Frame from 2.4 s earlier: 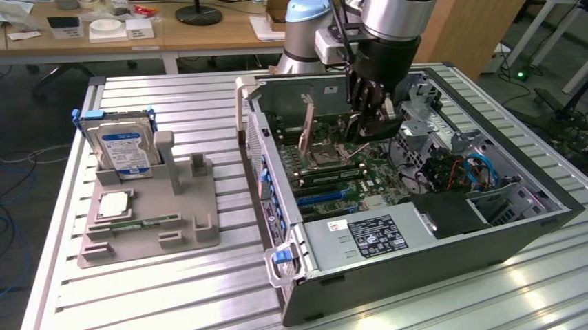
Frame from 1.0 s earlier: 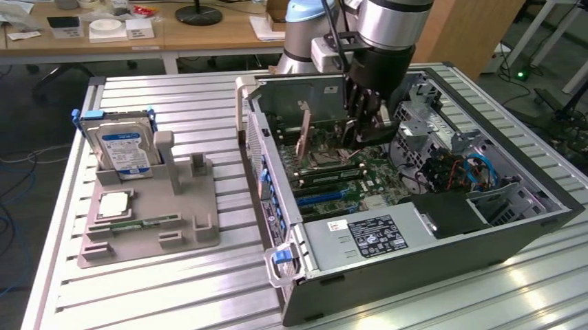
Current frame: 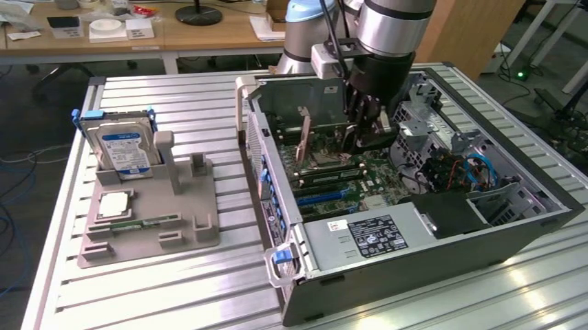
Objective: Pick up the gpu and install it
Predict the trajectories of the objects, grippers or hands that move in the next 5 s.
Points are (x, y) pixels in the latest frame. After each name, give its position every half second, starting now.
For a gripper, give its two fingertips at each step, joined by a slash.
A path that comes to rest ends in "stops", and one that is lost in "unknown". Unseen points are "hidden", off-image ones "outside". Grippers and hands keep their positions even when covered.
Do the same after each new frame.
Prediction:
graphics card with metal bracket: (348, 141) (348, 143) (347, 146) (346, 148) (346, 150) (345, 153) (345, 155) stops
gripper: (351, 144)/(355, 152) (351, 144)/(355, 152) (351, 147)/(355, 155) (351, 149)/(355, 158) (350, 151)/(354, 160) (349, 154)/(353, 162) (350, 157)/(354, 166) stops

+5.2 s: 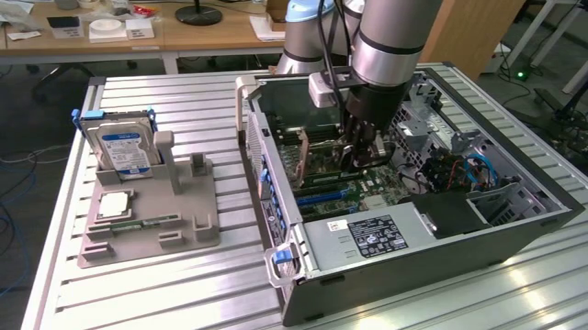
gripper: (349, 162)/(353, 170) (348, 163)/(352, 171) (347, 163)/(351, 172) (348, 164)/(351, 172) (347, 164)/(351, 172) (347, 164)/(351, 172) (345, 167)/(349, 175) (343, 168)/(347, 176) (341, 167)/(344, 175) stops

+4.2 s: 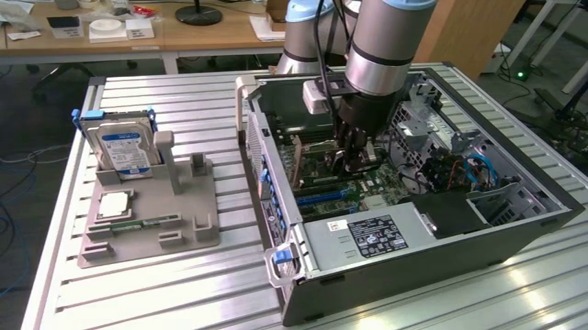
graphics card with metal bracket: (339, 164) (338, 165) (336, 167) (334, 170) (334, 170) (334, 171) (334, 172) stops
gripper: (341, 167)/(344, 175) (340, 168)/(343, 176) (338, 171)/(342, 179) (336, 174)/(340, 182) (336, 174)/(339, 182) (335, 177)/(338, 185) stops

